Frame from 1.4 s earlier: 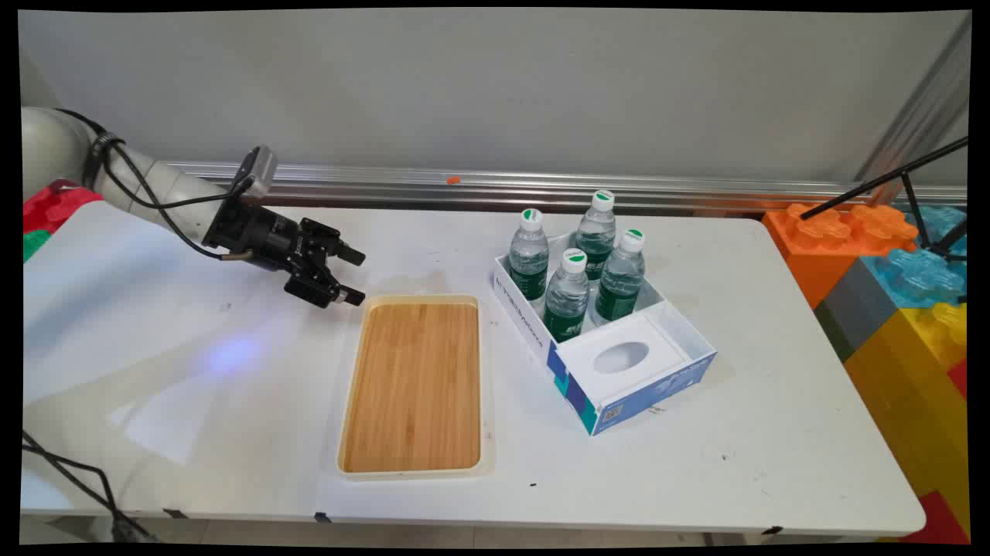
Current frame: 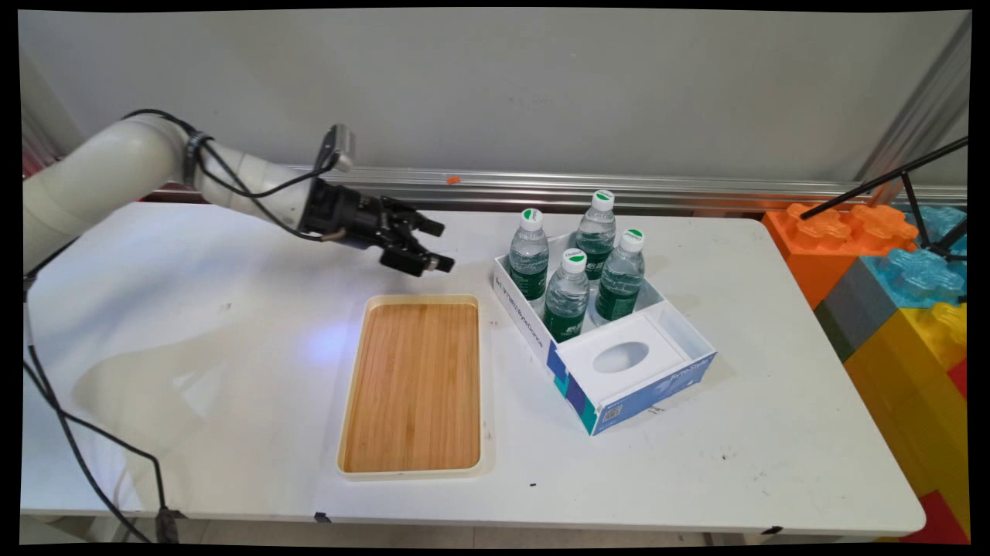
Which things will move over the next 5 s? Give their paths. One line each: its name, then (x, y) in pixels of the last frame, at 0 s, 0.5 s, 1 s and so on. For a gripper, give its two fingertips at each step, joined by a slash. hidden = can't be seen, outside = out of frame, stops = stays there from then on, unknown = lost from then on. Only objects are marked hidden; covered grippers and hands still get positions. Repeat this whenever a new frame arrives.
water bottle with green label: (527, 261) (527, 261) (527, 261) (529, 259) (534, 253) (535, 249) (538, 230) (528, 225) (505, 231) (476, 248) (452, 264)
black robot gripper: (453, 266)/(442, 230) (487, 264)/(474, 230) (521, 263)/(506, 230) (542, 262)/(524, 230) (551, 254)/(534, 229) (552, 251)/(538, 227) (556, 233)/(542, 209) (545, 227)/(531, 203) (520, 234)/(508, 209) (490, 251)/(480, 224) (466, 268)/(458, 239)

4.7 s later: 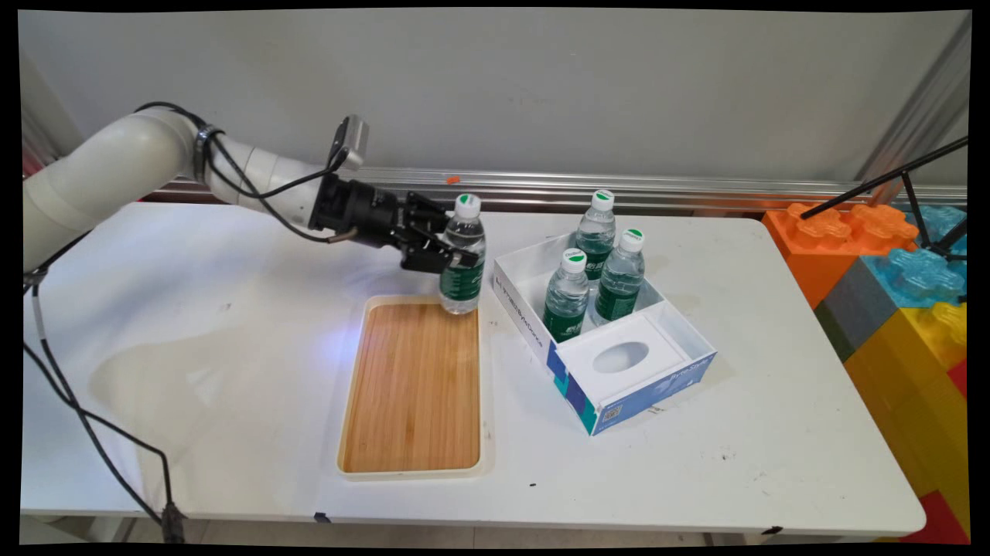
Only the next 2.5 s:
water bottle with green label: (463, 256) (445, 269) (437, 275) (441, 276) stops
black robot gripper: (476, 259)/(467, 232) (458, 273)/(451, 244) (450, 280)/(444, 251) (456, 280)/(447, 250) (460, 281)/(448, 242) (463, 281)/(449, 236)

